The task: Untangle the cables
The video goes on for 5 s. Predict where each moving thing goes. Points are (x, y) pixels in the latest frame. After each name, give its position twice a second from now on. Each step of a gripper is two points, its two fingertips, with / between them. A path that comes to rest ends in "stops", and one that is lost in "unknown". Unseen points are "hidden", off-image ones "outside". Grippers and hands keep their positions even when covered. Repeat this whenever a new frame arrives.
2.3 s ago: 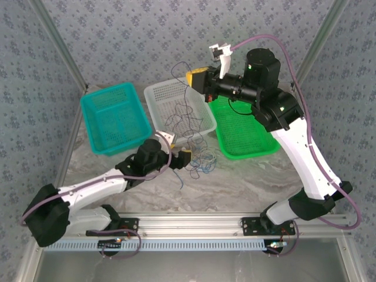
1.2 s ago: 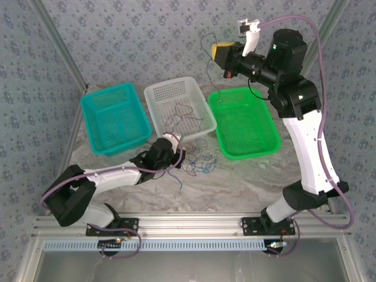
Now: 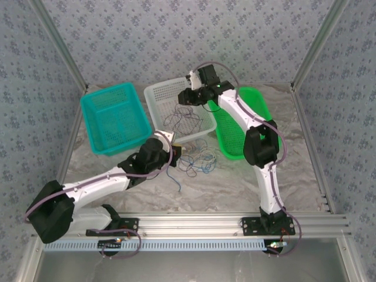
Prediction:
dark purple cable: (189, 165) (187, 164) (186, 162) (181, 157) (178, 156) (178, 154) (177, 150) (175, 141) stops
blue cable: (179, 168) (178, 168) (176, 166) (175, 166) (179, 167) (186, 173) (189, 175) (189, 169) (185, 164) (181, 162) (184, 158)
robot's left gripper: (181, 147)/(181, 147) (176, 144)/(176, 144) (175, 139)/(175, 139) (176, 139)/(176, 139) (170, 138)/(170, 138) (162, 120)/(162, 120) (150, 105)/(150, 105) (151, 105)/(151, 105) (155, 105)/(155, 105) (152, 102)/(152, 102) (149, 99)/(149, 99)
robot's right gripper: (179, 100)/(183, 101) (182, 111)/(193, 111) (185, 155)/(197, 147) (168, 159)/(181, 147) (166, 143)/(175, 138) (184, 161)/(191, 158) (181, 160)/(194, 157) (184, 158)/(197, 156) (187, 165)/(203, 162) (196, 166)/(205, 164) (203, 165)/(205, 165)

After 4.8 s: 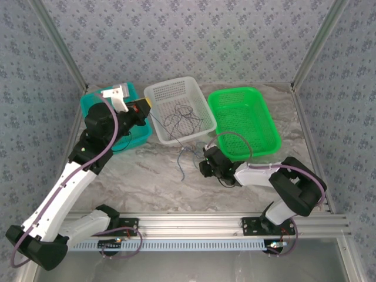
dark purple cable: (175, 139) (173, 144) (173, 152) (173, 158) (173, 158) (173, 158) (172, 158) (169, 159) (169, 161) (170, 163) (170, 165)
blue cable: (184, 158) (183, 158) (176, 158) (170, 158) (170, 158) (170, 158) (168, 158) (164, 159) stops
blue cable: (201, 158) (201, 161) (196, 173) (192, 180) stops
looped blue cable: (203, 160) (203, 163) (200, 173) (198, 180) stops
robot's left gripper: (148, 99)/(149, 99) (150, 101)/(150, 101) (149, 106)/(149, 106) (152, 111)/(152, 111) (152, 112)/(152, 112) (151, 114)/(151, 114) (149, 116)/(149, 116) (145, 118)/(145, 118) (151, 124)/(151, 124) (155, 128)/(155, 128) (159, 133)/(159, 133)
robot's right gripper: (202, 165)/(206, 164) (201, 165)/(202, 164) (192, 174)/(196, 173) (203, 168)/(215, 166) (184, 151)/(194, 150) (175, 155)/(183, 154) (172, 155)/(180, 153) (173, 157)/(181, 155) (172, 160)/(180, 159) (172, 163)/(179, 163) (175, 166)/(183, 167)

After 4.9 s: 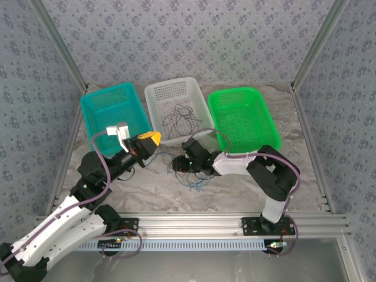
dark purple cable: (170, 164) (170, 167) (169, 171) (167, 172) (167, 172) (167, 172) (170, 164) (193, 153) stops
blue cable: (163, 159) (163, 159) (163, 160) (162, 160) (162, 160) (161, 164) (164, 157) (195, 144) (192, 146) (189, 149) (186, 152)
robot's left gripper: (159, 134)/(159, 134) (158, 140)/(161, 142) (139, 157)/(146, 157) (135, 162)/(143, 162) (135, 164)/(143, 163) (134, 165)/(142, 164) (133, 166)/(138, 165) (136, 166)/(142, 164) (149, 158)/(160, 158) (174, 148)/(183, 151) (182, 150)/(182, 150)
robot's right gripper: (174, 165)/(181, 166) (180, 164)/(189, 164) (178, 161)/(189, 161) (172, 164)/(182, 164) (170, 161)/(178, 161) (173, 163)/(174, 163) (183, 155)/(184, 155) (211, 147)/(212, 147) (202, 150)/(202, 150) (195, 154)/(196, 154) (195, 152)/(195, 152)

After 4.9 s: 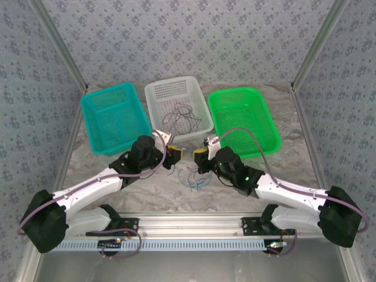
dark purple cable: (193, 153) (194, 150) (194, 149) (198, 151) (201, 154) (203, 155) (203, 155) (204, 154) (205, 151) stops
blue cable: (185, 153) (188, 150) (188, 147) (190, 144) (192, 141) (194, 141) (196, 146) (199, 147) (203, 150) (209, 153) (213, 152)
robot's left gripper: (179, 150)/(182, 151) (187, 147)/(187, 147) (181, 145)/(181, 145) (178, 144)/(178, 144) (185, 139)/(185, 139) (192, 148)/(192, 148) (193, 152)/(193, 152) (198, 156)/(198, 156) (201, 158)/(201, 158) (208, 165)/(208, 166) (215, 169)/(215, 169)
robot's right gripper: (194, 152)/(195, 152) (190, 156)/(200, 152) (195, 159)/(210, 156) (209, 142)/(221, 147) (196, 134)/(200, 148) (197, 127)/(199, 141) (202, 124)/(202, 137) (204, 128)/(204, 132) (208, 130)/(208, 131) (215, 135)/(215, 135) (215, 133)/(215, 133)

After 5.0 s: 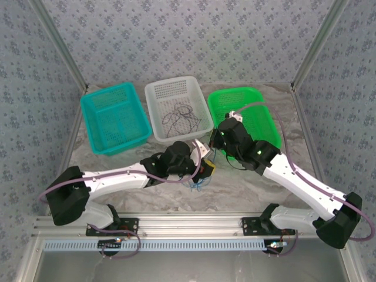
blue cable: (213, 152) (242, 132) (239, 132) (235, 135) stops
robot's left gripper: (215, 168)/(215, 169) (184, 149)/(201, 161) (174, 154)/(191, 164) (170, 155)/(188, 164) (169, 157)/(188, 165) (166, 160)/(185, 167) (167, 161)/(185, 167) (167, 161)/(185, 167) (166, 162)/(184, 168) (165, 162)/(184, 168) (163, 172)/(176, 172)
robot's right gripper: (215, 133)/(215, 133) (242, 105)/(243, 106) (235, 105)/(237, 105) (229, 105)/(243, 107) (209, 156)/(222, 155) (206, 171)/(217, 172) (202, 175)/(211, 176) (200, 178)/(208, 180) (203, 179)/(205, 179) (206, 172)/(207, 172) (206, 169)/(215, 171)

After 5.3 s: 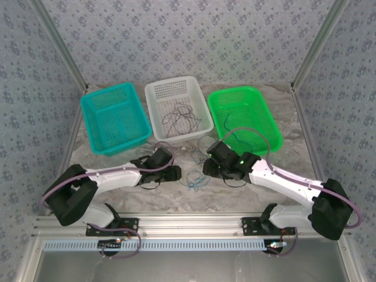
blue cable: (192, 182) (192, 182) (192, 182) (192, 182) (190, 175) (186, 166) (201, 138) (215, 110) (234, 83) (246, 109) (243, 125)
looped blue cable: (197, 180) (197, 180) (197, 180) (197, 180) (196, 177) (189, 175) stops
robot's left gripper: (167, 175)/(179, 174) (168, 175)/(179, 174) (169, 175)/(178, 175) (178, 174)/(178, 174) (177, 155)/(177, 155) (180, 141)/(180, 141) (182, 131)/(182, 131) (172, 124)/(178, 125) (158, 132)/(179, 134) (158, 145)/(178, 146) (157, 152)/(177, 153)
robot's right gripper: (207, 169)/(216, 171) (214, 168)/(224, 171) (222, 166)/(232, 169) (223, 167)/(233, 170) (215, 166)/(227, 167) (195, 161)/(210, 154) (175, 156)/(190, 147) (179, 139)/(179, 139) (209, 99)/(210, 99) (239, 109)/(240, 109) (231, 119)/(248, 121)

